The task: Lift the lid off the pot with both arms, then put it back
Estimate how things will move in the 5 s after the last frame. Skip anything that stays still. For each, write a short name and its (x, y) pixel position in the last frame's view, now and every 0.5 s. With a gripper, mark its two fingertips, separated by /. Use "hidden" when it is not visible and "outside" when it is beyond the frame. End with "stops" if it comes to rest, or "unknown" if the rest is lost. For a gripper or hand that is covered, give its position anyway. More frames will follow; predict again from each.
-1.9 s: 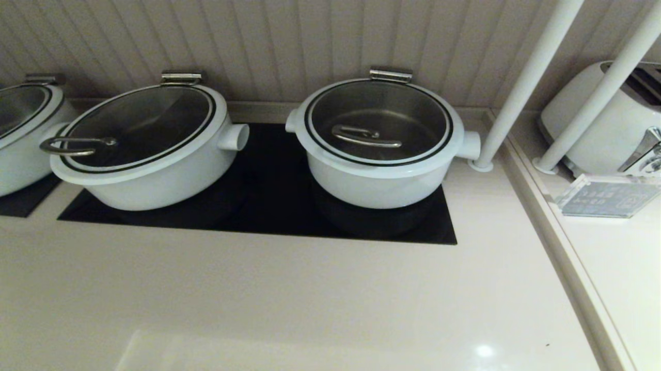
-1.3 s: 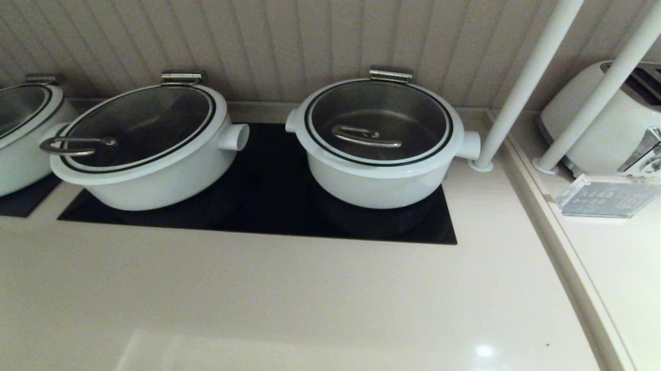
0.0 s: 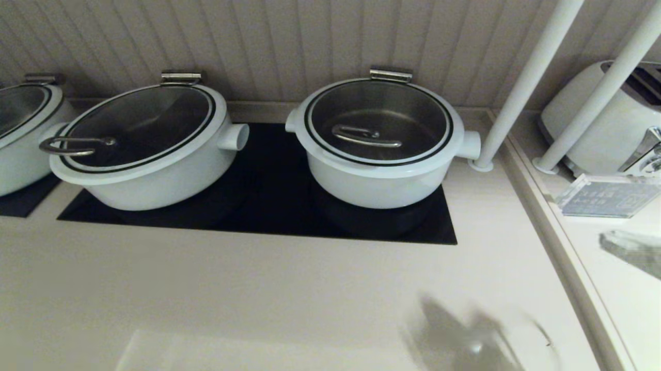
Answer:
robot's right gripper: (593, 236)/(594, 234) (459, 189)/(460, 187) (399, 154)/(400, 152) (368, 172)/(370, 171) (368, 160)/(370, 159) (372, 142)/(374, 141) (376, 143)/(378, 142) (379, 147)/(380, 146) (389, 129)/(391, 129) (392, 125)/(394, 124) (407, 121)/(408, 121)

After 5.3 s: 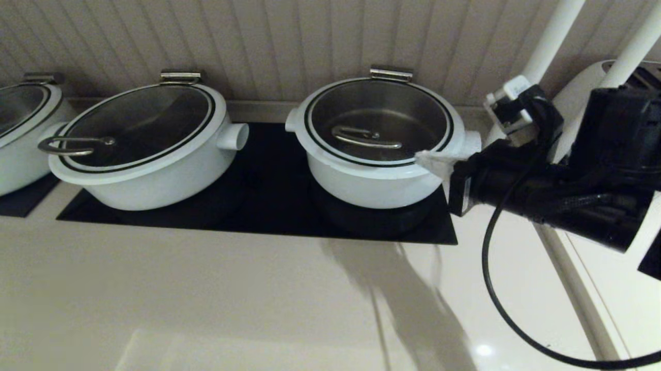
glass pot lid with white rim: (379, 123) (379, 123) (379, 123) (379, 122) (379, 118) (379, 115) (379, 113) (379, 110) stops
robot's left gripper: outside outside outside outside outside outside (51, 277)/(54, 279) (184, 182)/(185, 183) (277, 171)/(278, 172) (321, 176)/(322, 177) (336, 144)/(337, 145)
robot's right gripper: (411, 158)/(413, 157) (379, 182)/(380, 181) (361, 165)/(362, 164) (361, 150)/(363, 149) (361, 130)/(363, 129) (360, 124)/(361, 123) (361, 117)/(363, 117) (362, 110)/(364, 109) (365, 105)/(367, 105) (367, 99)/(369, 98) (367, 98)/(369, 97)

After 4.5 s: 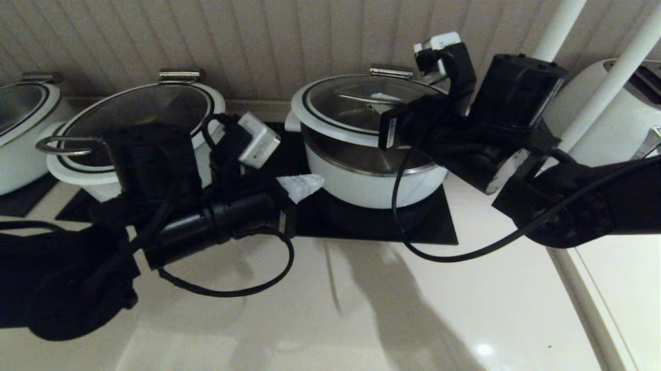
robot's left gripper: (322, 177)/(323, 178) (337, 141)/(338, 142) (343, 135)/(344, 136) (343, 133)/(345, 134) (344, 135)/(345, 136) (345, 122)/(347, 123) (342, 121)/(344, 122) stops
robot's right gripper: (367, 98)/(369, 98) (367, 98)/(369, 97) (373, 94)/(375, 93) (400, 111)/(402, 110) (476, 144)/(478, 143) (512, 220)/(513, 218) (473, 210)/(475, 209) (439, 195)/(441, 194) (425, 185)/(427, 184) (430, 167)/(432, 166) (424, 141)/(426, 140)

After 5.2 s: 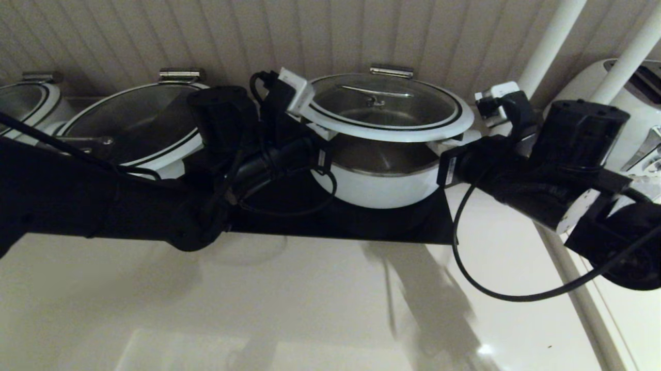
glass pot lid with white rim: (381, 104) (382, 102) (383, 99) (383, 96) (384, 92) (384, 91) (385, 86) stops
robot's left gripper: (341, 119)/(343, 120) (341, 117)/(342, 118) (340, 118)/(341, 119) (332, 151)/(333, 152) (302, 190)/(303, 191) (207, 217)/(208, 218) (126, 289)/(128, 290) outside outside stops
robot's right gripper: (423, 141)/(425, 140) (425, 133)/(427, 132) (429, 124)/(430, 123) (430, 114)/(431, 113) (430, 107)/(432, 107) (431, 105)/(433, 105) (432, 99)/(434, 98) stops

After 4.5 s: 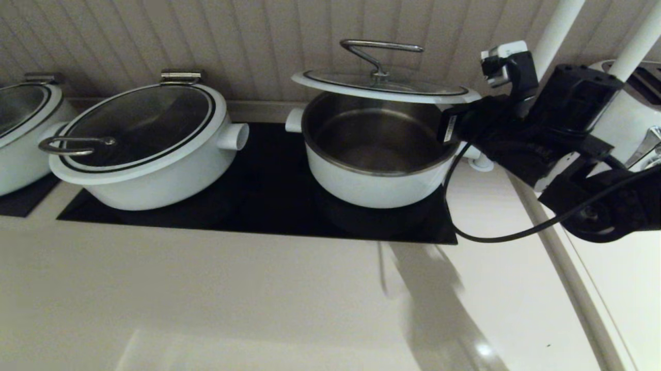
glass pot lid with white rim: (386, 86) (387, 82) (387, 79) (389, 67) (392, 52) (396, 31) (401, 9) (404, 0) stops
robot's right gripper: (431, 96)/(433, 96) (432, 96)/(433, 95) (433, 88)/(435, 88) (436, 73)/(438, 73) (438, 58)/(440, 57) (447, 35)/(449, 35) (454, 3)/(457, 3) outside outside outside outside

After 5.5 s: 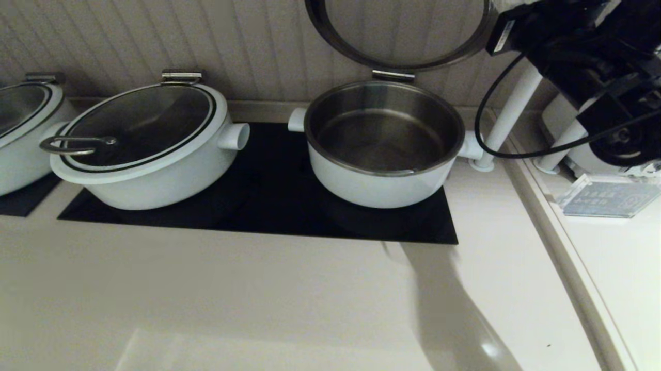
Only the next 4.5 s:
glass pot lid with white rim: (407, 0) (406, 0) (406, 0) (406, 0) (406, 0) (406, 0) (406, 0) (405, 3) (403, 11) (401, 19)
robot's right gripper: outside (490, 22)/(492, 21) (504, 52)/(507, 51) outside outside outside outside outside outside outside

